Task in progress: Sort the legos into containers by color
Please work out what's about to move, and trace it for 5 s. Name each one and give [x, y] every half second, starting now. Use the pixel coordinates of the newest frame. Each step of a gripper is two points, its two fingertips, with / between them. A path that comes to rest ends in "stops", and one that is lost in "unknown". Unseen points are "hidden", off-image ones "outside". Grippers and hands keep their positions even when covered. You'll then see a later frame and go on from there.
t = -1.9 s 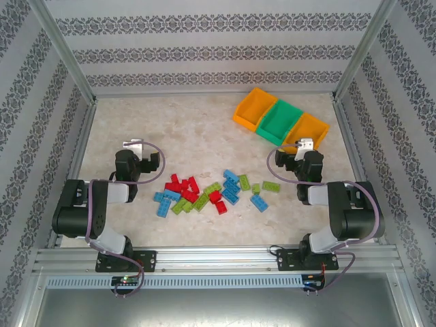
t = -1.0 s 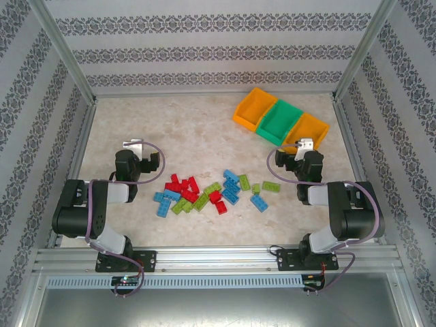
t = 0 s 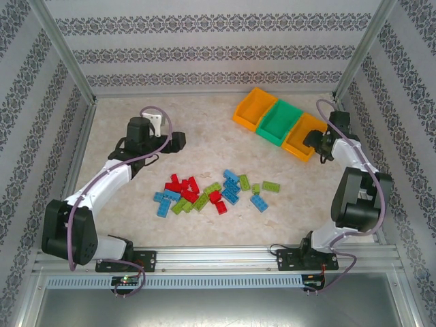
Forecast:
orange and green three-bin tray: [281, 124] [265, 129] [250, 133] [234, 138] [229, 142] stops
robot's left gripper: [161, 135]/[182, 136] [166, 141]/[187, 142] [163, 143]/[185, 144] [159, 146]/[181, 147] [157, 148]/[179, 148] [156, 149]/[178, 149] [160, 151]/[182, 150] [161, 152]/[183, 151] [161, 152]/[183, 151] [163, 154]/[185, 154] [161, 165]/[184, 166]
robot's right gripper: [310, 142]/[324, 151] [307, 143]/[318, 150] [296, 148]/[299, 149] [276, 146]/[279, 146] [267, 146]/[276, 146] [268, 144]/[283, 145] [248, 186]/[262, 186] [250, 191]/[261, 191] [253, 190]/[259, 190] [253, 183]/[258, 182] [229, 150]/[234, 150]

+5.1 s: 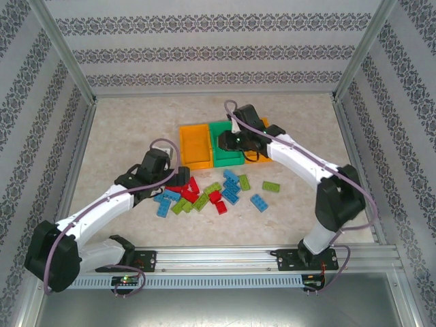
robot's left gripper: [162, 171]/[185, 172] [169, 191]/[191, 193] [155, 204]/[176, 201] [150, 210]/[172, 206] [152, 211]/[170, 208] [153, 209]/[170, 208] [162, 206]/[170, 206] [161, 201]/[169, 200] [193, 158]/[201, 158] [225, 141]/[232, 141] [222, 144]/[233, 144]
robot's right gripper: [221, 143]/[225, 144] [200, 141]/[204, 141] [197, 145]/[203, 145] [193, 144]/[203, 144] [196, 144]/[207, 144] [213, 141]/[226, 143] [234, 143]/[246, 145] [245, 150]/[258, 152] [250, 170]/[265, 171] [252, 198]/[268, 198] [250, 204]/[265, 202]

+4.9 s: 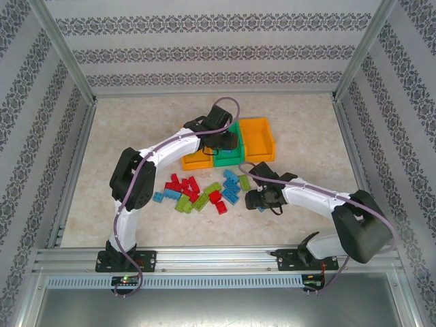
long blue brick: [259, 203] [257, 201] [256, 200] hidden [225, 137] [221, 142] [218, 146] stops
robot's left gripper: [224, 143]/[233, 143] [214, 146]/[235, 146] [194, 145]/[218, 144] [164, 157]/[188, 154] [151, 175]/[175, 171] [158, 182]/[177, 178] [165, 179]/[181, 175] [172, 179]/[177, 178] [170, 169]/[175, 168] [227, 130]/[232, 130] [253, 130]/[258, 131]
robot's right gripper: [251, 204]/[266, 202] [253, 203]/[262, 202] [247, 191]/[253, 190] [230, 144]/[236, 145] [221, 134]/[226, 135] [219, 135]/[228, 137] [219, 135]/[231, 138] [237, 138]/[250, 142] [271, 146]/[284, 152] [271, 174]/[286, 180] [265, 182]/[283, 190]

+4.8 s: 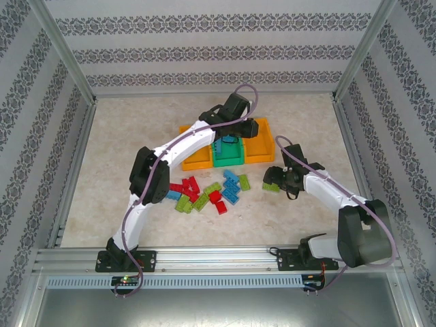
long green brick: [271, 187] [271, 187] [271, 187] hidden hidden hidden hidden hidden [201, 155] stops
robot's left gripper: [250, 130]/[254, 130] [251, 135]/[258, 136] [245, 135]/[260, 137] [228, 133]/[245, 133] [169, 151]/[188, 148] [151, 184]/[170, 179] [149, 199]/[168, 194] [153, 198]/[172, 193] [149, 200]/[167, 196] [146, 201]/[164, 200] [151, 196]/[165, 195]
robot's right gripper: [269, 180]/[286, 187] [260, 183]/[279, 190] [261, 186]/[279, 191] [262, 187]/[277, 190] [225, 155]/[240, 156] [196, 144]/[209, 144] [192, 144]/[208, 143] [191, 143]/[207, 143] [191, 143]/[208, 142] [202, 134]/[219, 134] [218, 137]/[234, 140]

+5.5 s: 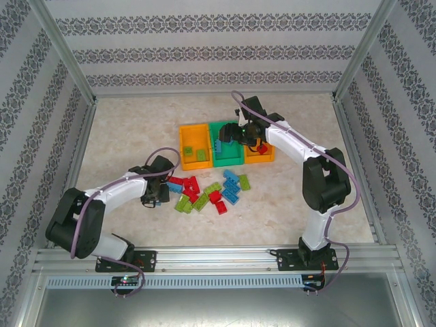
small blue brick: [157, 201] hidden hidden hidden hidden hidden [229, 142] [230, 155] stops
long blue brick: [230, 196] [230, 196] [230, 196] [230, 196] [230, 196] [230, 196] [230, 196] [230, 196] [230, 196] hidden [225, 142]
robot's left gripper: [152, 198]/[163, 197] [151, 202]/[163, 201] [154, 202]/[161, 202] [158, 183]/[164, 182] [207, 138]/[213, 137] [223, 136]/[229, 135] [221, 136]/[232, 135] [217, 138]/[233, 136] [210, 141]/[227, 139] [196, 149]/[214, 147] [174, 168]/[198, 165]
robot's right gripper: [223, 138]/[239, 141] [223, 139]/[240, 142] [230, 139]/[246, 143] [246, 157]/[263, 159] [239, 182]/[256, 180] [230, 200]/[245, 195] [227, 202]/[241, 196] [227, 202]/[236, 197] [231, 200]/[237, 197] [233, 169]/[239, 168] [224, 140]/[230, 140]

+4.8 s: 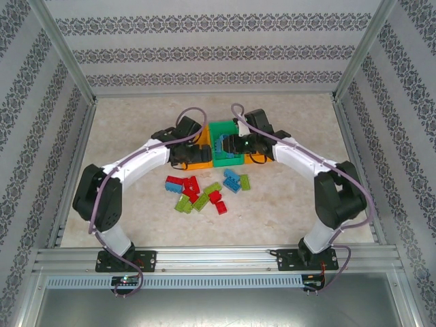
small red brick: [215, 197] [215, 197] [215, 197] hidden hidden hidden hidden hidden hidden [251, 138] [252, 136]
robot's left gripper: [184, 159]/[206, 157] [168, 175]/[192, 173] [171, 177]/[195, 175] [162, 175]/[186, 171] [160, 177]/[184, 173] [159, 179]/[183, 174] [158, 179]/[182, 174] [160, 180]/[185, 177] [184, 183]/[207, 190] [213, 198]/[235, 209] [210, 211]/[232, 214]
robot's right gripper: [225, 146]/[231, 146] [223, 142]/[231, 144] [219, 143]/[235, 145] [216, 187]/[233, 180] [212, 201]/[227, 191] [209, 200]/[222, 191] [215, 198]/[223, 193] [244, 160]/[254, 159] [254, 138]/[264, 139] [251, 136]/[267, 138] [255, 133]/[273, 136]

